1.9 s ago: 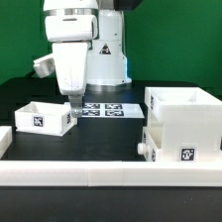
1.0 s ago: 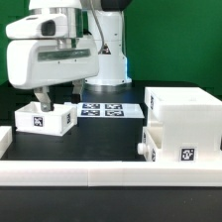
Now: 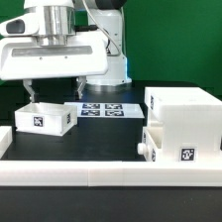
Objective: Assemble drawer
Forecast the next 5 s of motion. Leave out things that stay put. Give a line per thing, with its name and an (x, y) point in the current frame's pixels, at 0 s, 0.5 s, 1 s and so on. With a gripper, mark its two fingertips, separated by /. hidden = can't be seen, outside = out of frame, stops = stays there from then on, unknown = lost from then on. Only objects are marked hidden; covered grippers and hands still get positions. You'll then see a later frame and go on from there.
small white drawer with knob: (46, 118) (46, 118) (46, 118) (46, 118) (46, 118) (46, 118) (46, 118) (46, 118) (48, 113) (53, 105) (53, 106)
gripper: (39, 103)/(73, 101) (41, 101)/(73, 100) (39, 99)/(69, 99) (39, 99)/(68, 99) (43, 103)/(71, 103) (51, 115)/(79, 116) (55, 121)/(83, 122) (63, 121)/(77, 122) (70, 119)/(71, 119) (80, 104)/(82, 104) (80, 102)/(82, 102)

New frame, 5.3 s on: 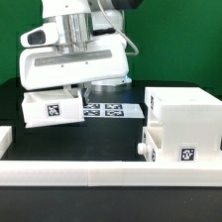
small white drawer with knob: (53, 108) (69, 116) (80, 118) (95, 121) (105, 122) (114, 124) (122, 125) (126, 125) (128, 126) (132, 126) (134, 126)
gripper: (78, 105)/(81, 105) (84, 112)/(86, 112) (86, 113)/(87, 112) (87, 116)/(88, 115) (91, 118)/(91, 117) (101, 121)/(101, 121) (105, 120)/(105, 120) (108, 121)/(108, 120) (112, 122)/(112, 121) (112, 122)/(111, 121) (116, 124)/(116, 123)

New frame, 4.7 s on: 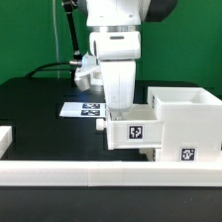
gripper: (115, 123)/(115, 122) (115, 124)/(115, 123) (119, 124)/(119, 123) (117, 124)/(117, 123) (122, 124)/(121, 123) (121, 124)/(121, 124) (121, 124)/(121, 123) (122, 125)/(122, 124) (123, 128)/(121, 121) (120, 114)/(117, 105) (98, 98)/(98, 89)

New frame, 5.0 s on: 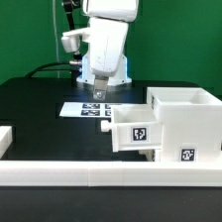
small white drawer with knob: (137, 127) (137, 127) (137, 127) (137, 127) (142, 127) (158, 127) (168, 126) (168, 126) (169, 126) stops
gripper: (98, 98)/(98, 89) (94, 118)/(91, 108) (93, 130)/(90, 119) (93, 137)/(89, 124) (110, 137)/(105, 125) (127, 136)/(121, 124) (142, 135)/(135, 123) (141, 135)/(133, 122) (141, 141)/(134, 127) (143, 139)/(135, 125) (141, 140)/(134, 125)

